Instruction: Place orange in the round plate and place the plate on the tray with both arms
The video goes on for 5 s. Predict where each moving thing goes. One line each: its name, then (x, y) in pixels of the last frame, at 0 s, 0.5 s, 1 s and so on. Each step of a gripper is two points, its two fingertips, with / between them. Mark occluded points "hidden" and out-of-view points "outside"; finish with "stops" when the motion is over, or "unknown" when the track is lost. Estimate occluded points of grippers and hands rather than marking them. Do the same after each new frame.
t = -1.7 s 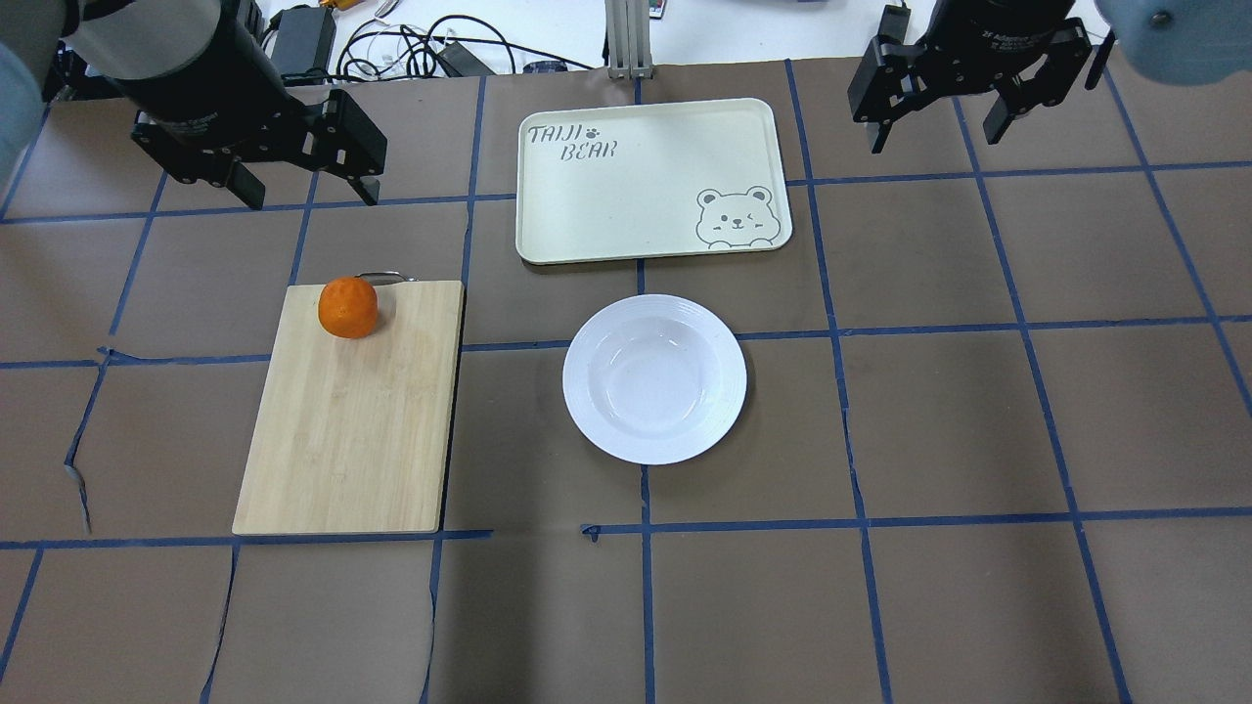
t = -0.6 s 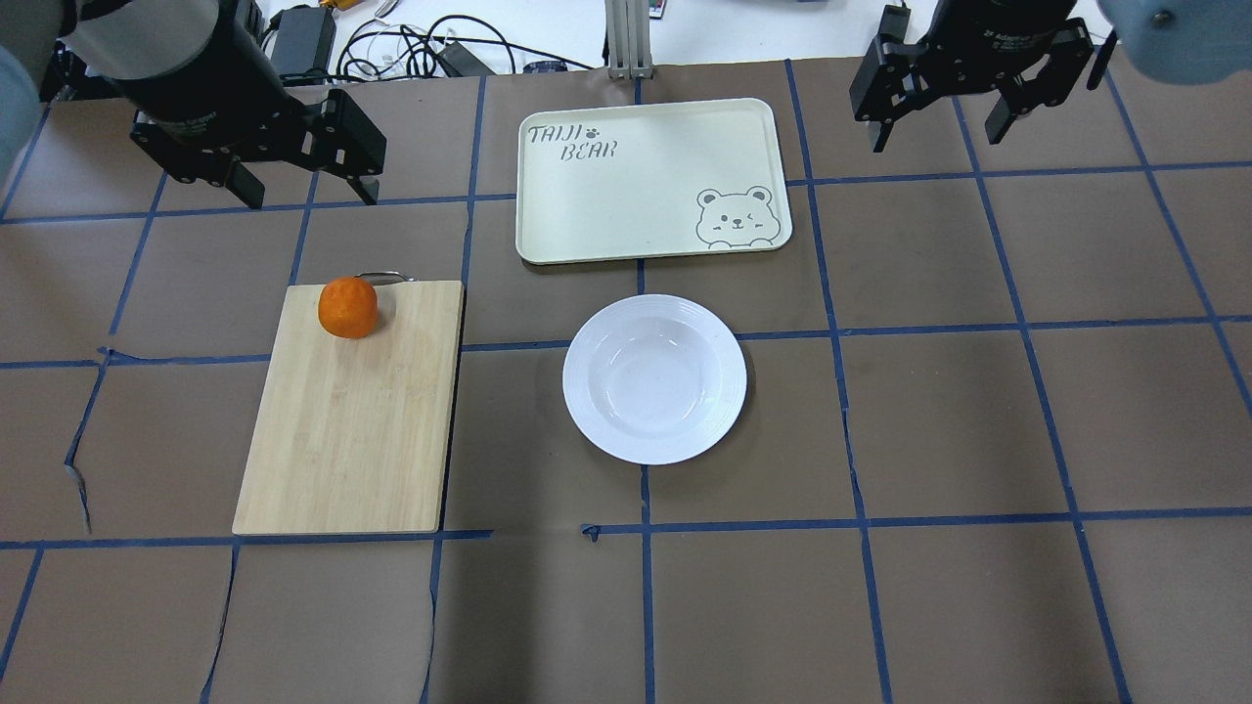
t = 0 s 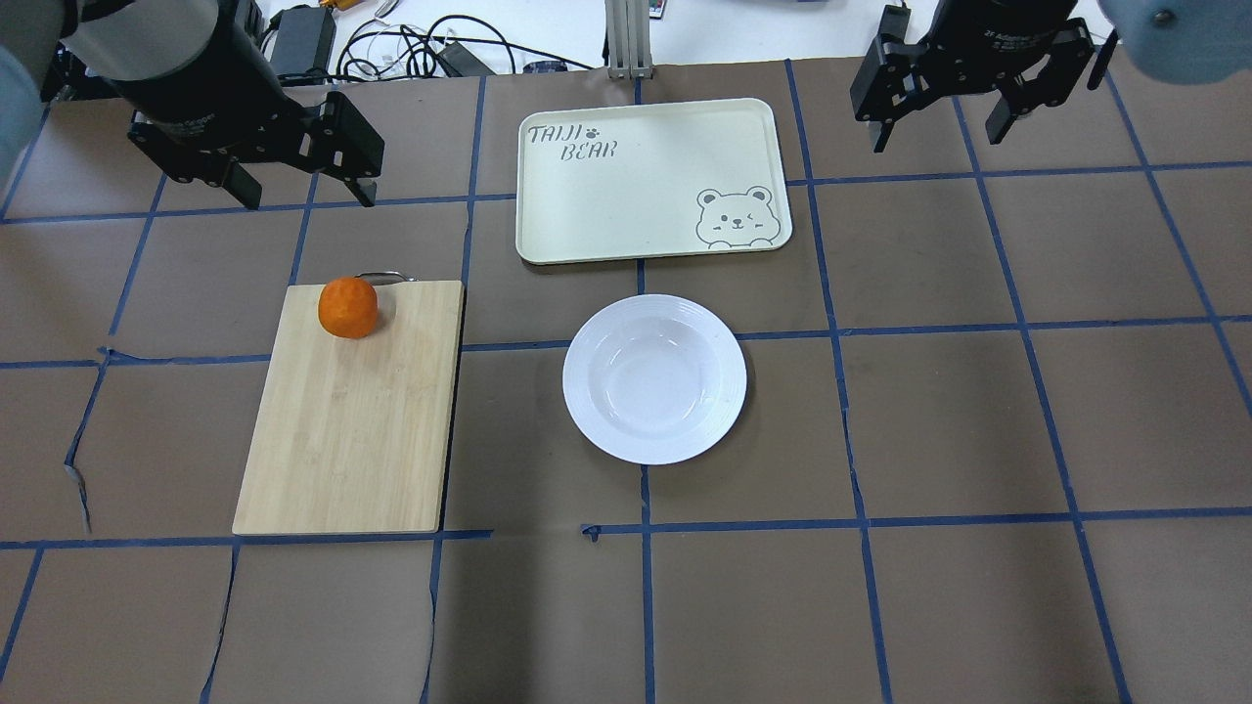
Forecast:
orange: (348, 307) (348, 307) (348, 307) (348, 307) (348, 307) (348, 307) (434, 310) (535, 314) (611, 332) (621, 359) (631, 363)
robot's left gripper: (260, 202)/(366, 199) (260, 204)/(365, 200) (268, 205)/(364, 200) (315, 246)/(391, 248) (310, 292)/(381, 298) (320, 308)/(379, 315) (363, 285)/(416, 287) (505, 298)/(559, 289) (590, 342)/(644, 331) (599, 371)/(651, 361) (544, 298)/(613, 275)
robot's right gripper: (880, 144)/(986, 137) (880, 144)/(986, 137) (879, 144)/(986, 137) (877, 142)/(983, 136) (875, 140)/(981, 134) (877, 142)/(982, 136) (877, 143)/(983, 137) (878, 143)/(983, 136) (879, 143)/(985, 136) (879, 139)/(986, 131) (883, 115)/(991, 106)

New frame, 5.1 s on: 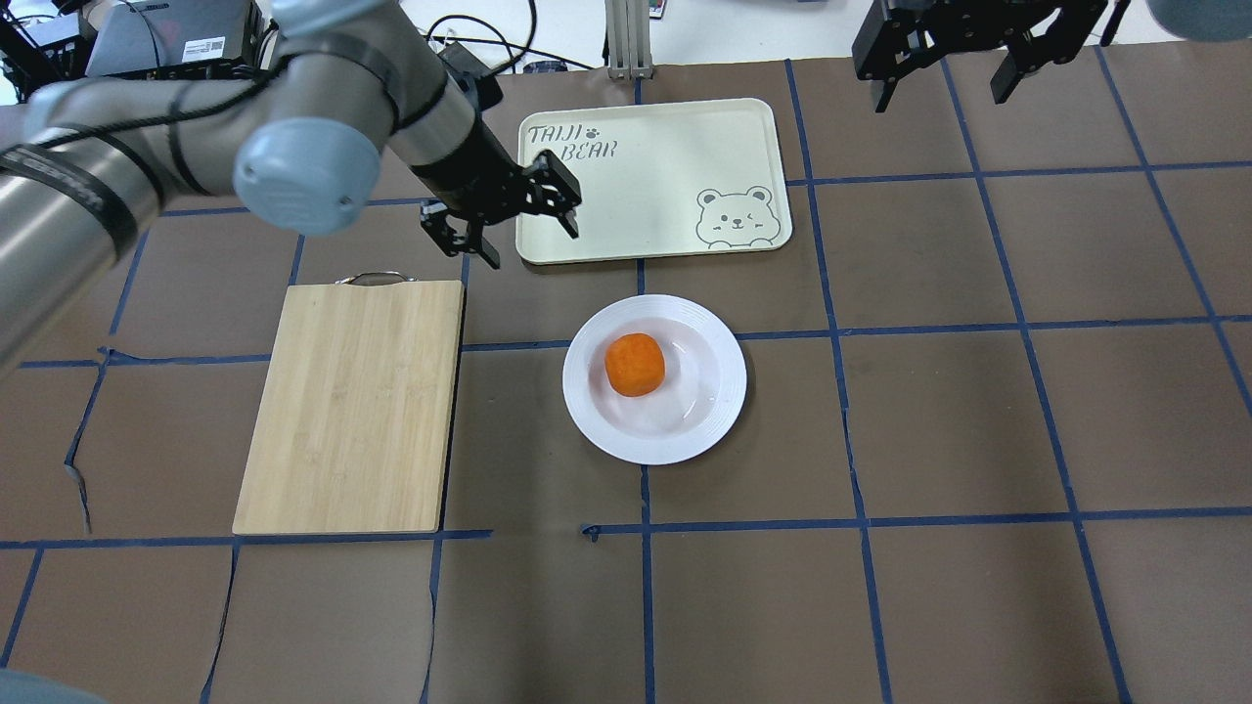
orange: (634, 364) (626, 365) (620, 366) (620, 366) (620, 366) (620, 366) (619, 366) (618, 366) (620, 356) (621, 345) (630, 285)
white round plate: (653, 379) (653, 379) (653, 379) (653, 379) (653, 379) (653, 379) (652, 381) (651, 381) (652, 372) (653, 361) (655, 307)
robot's left gripper: (502, 264)/(573, 236) (339, 183)/(430, 164) (263, 166)/(369, 152) (258, 173)/(364, 159) (255, 173)/(361, 158) stops
robot's right gripper: (880, 105)/(989, 98) (797, 169)/(888, 177) (747, 242)/(823, 255) (707, 310)/(771, 327) (699, 351)/(758, 369) (685, 348)/(742, 370) (680, 360)/(732, 381) (684, 367)/(731, 387) (692, 383)/(720, 396) (703, 380)/(712, 385) (709, 324)/(713, 327)

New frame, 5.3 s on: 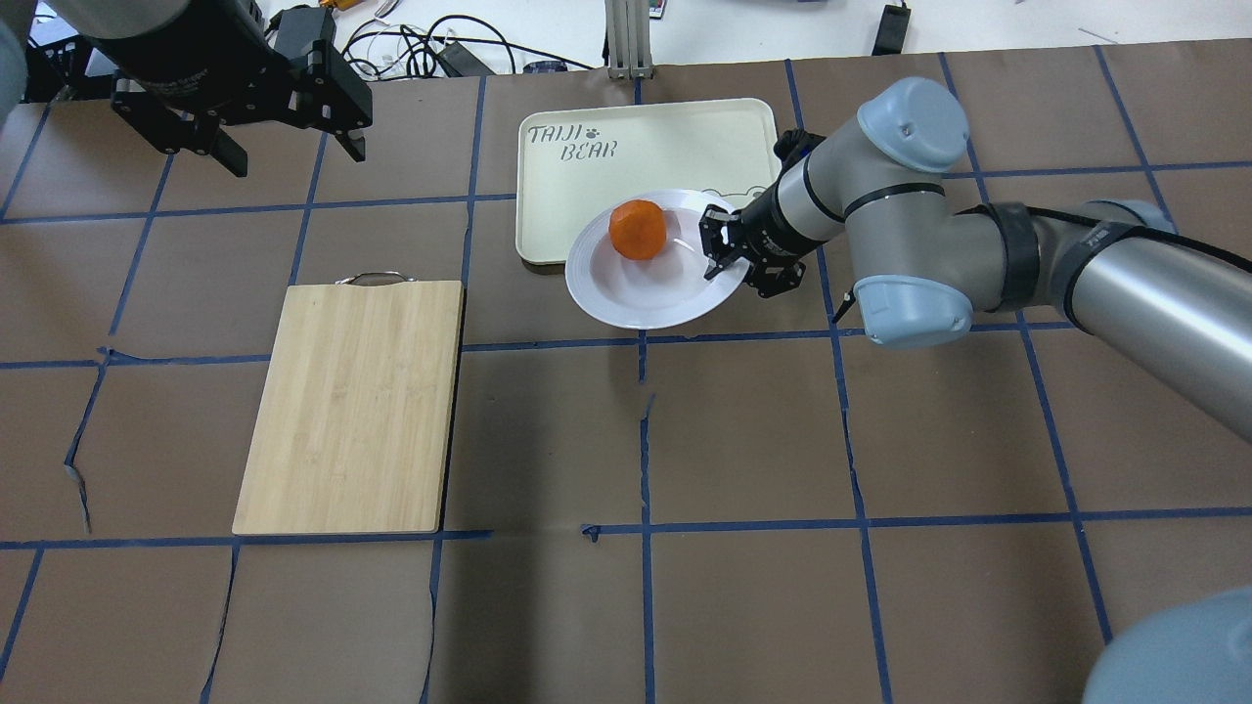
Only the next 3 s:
orange: (638, 229) (638, 135) (632, 132) (626, 144) (620, 156) stops
white round plate: (657, 258) (661, 161) (658, 151) (655, 157) stops
robot's right gripper: (711, 271)/(716, 274) (711, 168)/(715, 171) (704, 163)/(707, 165) (698, 166)/(711, 175) (716, 147)/(761, 173) (797, 152)/(865, 169) (844, 169)/(936, 171)

